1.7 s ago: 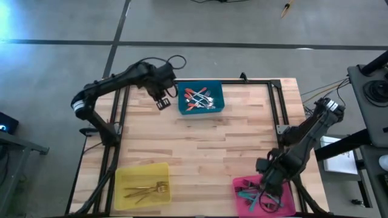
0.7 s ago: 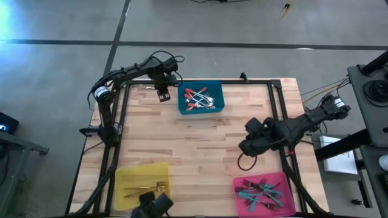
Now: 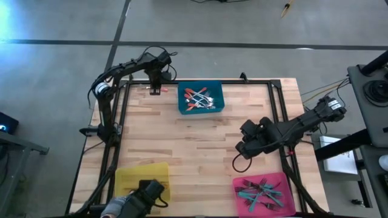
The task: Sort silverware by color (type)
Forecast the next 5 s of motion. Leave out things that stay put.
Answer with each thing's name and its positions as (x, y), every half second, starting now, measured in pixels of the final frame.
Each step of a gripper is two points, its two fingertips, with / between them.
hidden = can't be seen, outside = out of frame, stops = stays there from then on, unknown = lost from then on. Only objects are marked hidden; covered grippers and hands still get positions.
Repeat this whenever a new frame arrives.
robot's left gripper: (158, 85)/(157, 88) (157, 87)/(157, 90) (157, 87)/(156, 90) (158, 89)/(158, 91) (160, 84)/(160, 86) (155, 71)/(156, 73) (158, 82)/(159, 84) (160, 87)/(161, 89) (159, 88)/(160, 90) (157, 92)/(158, 94) (157, 92)/(158, 94)

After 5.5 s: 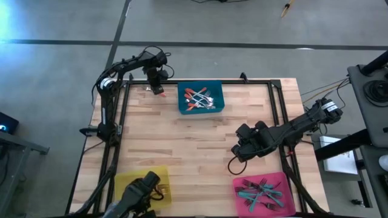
orange-handled fork: (156, 92) (155, 92) (154, 92) (153, 92) (152, 92) (150, 93) (153, 95) (170, 94) (197, 86) (199, 90) (201, 93)
robot's left gripper: (155, 89)/(156, 91) (154, 91)/(154, 93) (153, 91)/(153, 93) (152, 90)/(153, 93) (152, 92)/(152, 94) (152, 93)/(152, 93) (151, 95)/(151, 95) (167, 94)/(167, 94) (203, 82)/(203, 82) (201, 88)/(201, 89) (205, 90)/(206, 91)
robot's right gripper: (241, 138)/(244, 135) (241, 139)/(244, 136) (240, 139)/(243, 136) (240, 139)/(243, 136) (240, 139)/(243, 136) (240, 139)/(243, 136) (241, 139)/(244, 136) (242, 138)/(245, 135) (243, 137)/(246, 134) (248, 138)/(250, 135) (255, 130)/(258, 127)

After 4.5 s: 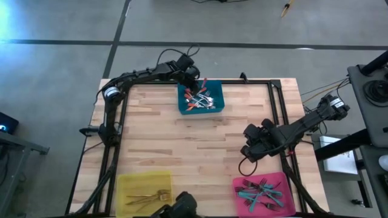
robot's left gripper: (201, 88)/(201, 89) (205, 90)/(206, 91) (206, 108)/(205, 110) (185, 111)/(186, 114) (151, 105)/(153, 109) (149, 130)/(150, 134) (148, 150)/(147, 154) (150, 148)/(149, 152) (158, 124)/(159, 127) (155, 111)/(156, 114) (155, 111)/(156, 114)
robot's right gripper: (248, 138)/(250, 135) (255, 130)/(258, 127) (254, 118)/(256, 115) (252, 122)/(253, 118) (247, 127)/(248, 124) (262, 105)/(265, 103) (249, 120)/(250, 117) (247, 126)/(248, 122) stops

